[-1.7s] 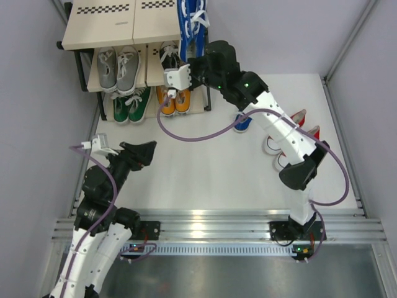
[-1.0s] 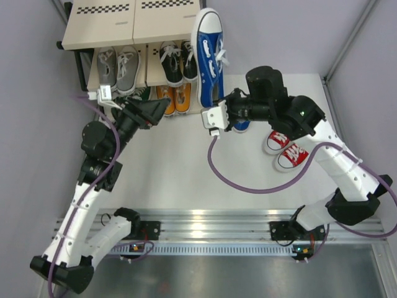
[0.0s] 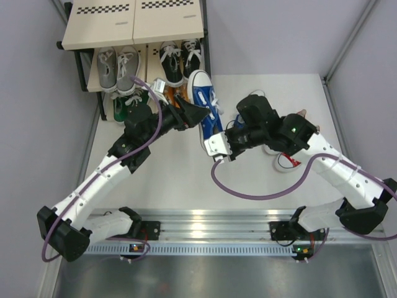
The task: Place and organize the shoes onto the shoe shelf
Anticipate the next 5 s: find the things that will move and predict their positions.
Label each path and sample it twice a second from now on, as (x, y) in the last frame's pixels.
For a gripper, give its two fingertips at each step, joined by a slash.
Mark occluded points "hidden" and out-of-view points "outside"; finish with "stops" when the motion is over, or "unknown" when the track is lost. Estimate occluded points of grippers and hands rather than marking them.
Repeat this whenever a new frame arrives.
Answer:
blue sneaker: (205, 109) (208, 117) (210, 131) (210, 146) (212, 152) (216, 141) (227, 122) (228, 119) (230, 119) (228, 119) (221, 115)
robot's left gripper: (198, 112)/(210, 109) (204, 121)/(207, 120) (196, 131)/(200, 130) (201, 149)/(204, 149) (208, 151)/(210, 151) (193, 129)/(199, 131) (181, 126)/(194, 131) (199, 130)/(212, 143) (213, 129)/(215, 131) (210, 127)/(211, 128) (203, 127)/(203, 128)
robot's right gripper: (213, 147)/(212, 146) (213, 154)/(213, 153) (216, 156)/(213, 140) (221, 137)/(226, 123) (217, 134)/(218, 129) (223, 121)/(223, 120) (238, 105)/(239, 107) (241, 104)/(242, 106) (243, 103)/(243, 106) (243, 102)/(243, 106) (244, 94)/(244, 102)

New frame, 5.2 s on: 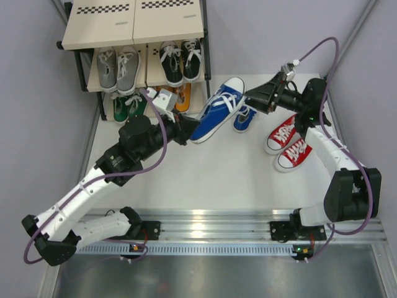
blue sneaker: (218, 110) (210, 55) (190, 23) (179, 3) (183, 4) (186, 6) (188, 6) (188, 7) (188, 11) stops
robot's left gripper: (198, 120)/(199, 121) (189, 73)/(190, 74) (188, 25)/(189, 25) (172, 10)/(173, 9) (176, 15)/(177, 15) (177, 15)/(181, 14) (176, 14)/(184, 11) (177, 14)/(190, 9) (151, 5)/outside (132, 73)/(153, 69) (169, 142)/(183, 136)
robot's right gripper: (245, 93)/(246, 101) (260, 89)/(261, 95) (257, 107)/(262, 108) (257, 112)/(263, 112) (257, 112)/(263, 112) (257, 112)/(263, 112) (258, 113)/(263, 112) (258, 112)/(265, 111) (258, 102)/(270, 100) (240, 118)/(256, 119) (248, 119)/(248, 119)

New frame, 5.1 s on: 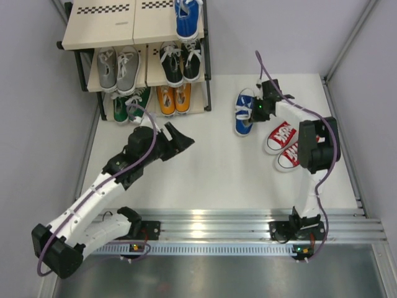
blue sneaker: (245, 112) (241, 129) (228, 139) (214, 149) (216, 165) (218, 165) (224, 144) (228, 129) (226, 123) (227, 119) (229, 116)
robot's left gripper: (180, 148)/(193, 141) (213, 153)/(226, 146) (226, 150)/(231, 148) (211, 159)/(213, 159) (208, 174)/(210, 177) (212, 171)/(214, 174) (188, 139)/(199, 150) (197, 147)/(210, 157) (205, 138)/(216, 141) (204, 137)/(210, 133) (197, 132)/(203, 126)
robot's right gripper: (250, 121)/(250, 121) (252, 138)/(252, 138) (239, 150)/(239, 150) (236, 151)/(240, 136) (225, 155)/(224, 138) (219, 144)/(218, 140) (235, 112)/(236, 112) (239, 108)/(240, 111) (240, 103)/(241, 106) (242, 97)/(242, 100) (243, 96)/(243, 99)

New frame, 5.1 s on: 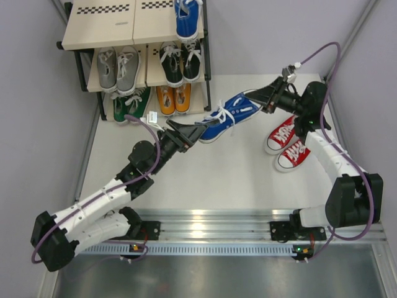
blue sneaker: (230, 115) (227, 116) (212, 110) (188, 74) (162, 17) (152, 7) (156, 9) (160, 12) stops
robot's left gripper: (200, 130)/(206, 124) (201, 126)/(203, 124) (182, 129)/(184, 127) (156, 95)/(159, 92) (142, 35)/(147, 28) (136, 29)/(140, 19) (145, 34)/(149, 25) (149, 40)/(153, 30) (153, 41)/(159, 23) (157, 47)/(165, 23) (155, 49)/(163, 25)
robot's right gripper: (244, 96)/(244, 98) (244, 96)/(244, 99) (243, 91)/(245, 96) (263, 93)/(270, 93) (262, 106)/(271, 104) (262, 108)/(272, 105) (263, 110)/(273, 107) stops

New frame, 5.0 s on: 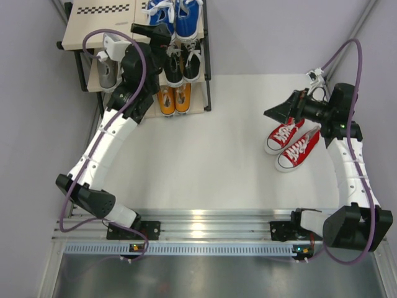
red sneaker: (298, 150) (298, 150) (298, 150) (298, 150) (298, 150) (298, 150) (293, 149) (285, 147) (269, 145) (239, 140) (215, 136)
robot's left gripper: (155, 50)/(162, 25) (135, 62)/(148, 42) (153, 120)/(170, 113) (158, 159)/(171, 151) (160, 162)/(174, 155) (161, 164)/(174, 156) (161, 164)/(174, 156) (165, 164)/(176, 155) (176, 155)/(185, 146) (195, 153)/(208, 146) (207, 144)/(217, 137)
robot's right gripper: (265, 112)/(275, 108) (265, 112)/(275, 107) (271, 117)/(286, 109) (292, 143)/(311, 141) (303, 141)/(313, 128) (308, 139)/(310, 127) (304, 139)/(304, 133) (303, 144)/(303, 144) (264, 140)/(264, 140) (228, 143)/(228, 143) (222, 147)/(222, 147)

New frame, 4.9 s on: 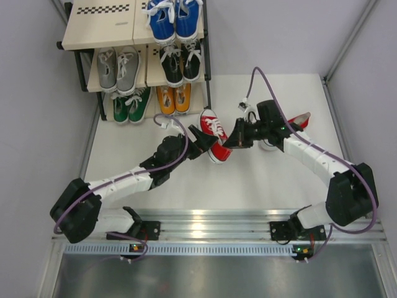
red sneaker: (215, 136) (214, 135) (210, 156) (211, 160) (214, 163) (215, 157) (222, 137) (222, 130) (223, 127) (223, 125) (222, 123)
robot's left gripper: (205, 145)/(217, 138) (210, 141)/(214, 140) (205, 158)/(208, 160) (207, 163)/(209, 165) (209, 165)/(211, 167) (210, 157)/(212, 160) (186, 144)/(196, 151) (194, 152)/(204, 163) (199, 143)/(210, 151) (197, 139)/(206, 141) (199, 132)/(203, 132)
robot's right gripper: (222, 147)/(223, 147) (222, 150)/(226, 148) (230, 149)/(233, 136) (226, 146)/(228, 135) (223, 146)/(225, 136) (222, 135)/(222, 133) (233, 119)/(234, 119) (238, 114)/(238, 116) stops

